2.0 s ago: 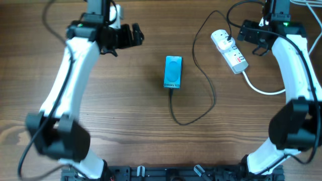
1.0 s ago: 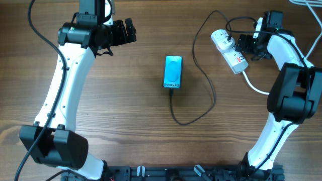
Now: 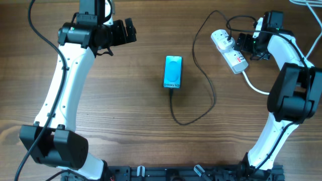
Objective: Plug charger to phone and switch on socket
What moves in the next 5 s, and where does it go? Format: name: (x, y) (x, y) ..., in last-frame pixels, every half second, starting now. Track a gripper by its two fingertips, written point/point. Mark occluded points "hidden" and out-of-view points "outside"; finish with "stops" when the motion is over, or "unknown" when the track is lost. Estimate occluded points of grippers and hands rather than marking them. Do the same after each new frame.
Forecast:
robot's right gripper: (235, 46)/(256, 52) (235, 47)/(255, 53) (239, 46)/(260, 53) (244, 45)/(266, 52) (271, 34)/(300, 47) (251, 98)/(278, 112) (250, 98)/(277, 113) (251, 101)/(282, 109) (239, 98)/(266, 99) (229, 94)/(254, 91) (227, 94)/(253, 91)

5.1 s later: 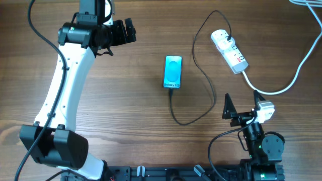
robot's left gripper: (109, 38)/(134, 32) (109, 38)/(134, 32) (109, 38)/(134, 32) (109, 38)/(134, 32) (102, 59)/(128, 54) (96, 94)/(122, 90) (93, 94)/(120, 95) (92, 93)/(118, 96) (84, 97)/(110, 95) (80, 99)/(104, 93) (79, 98)/(106, 94)

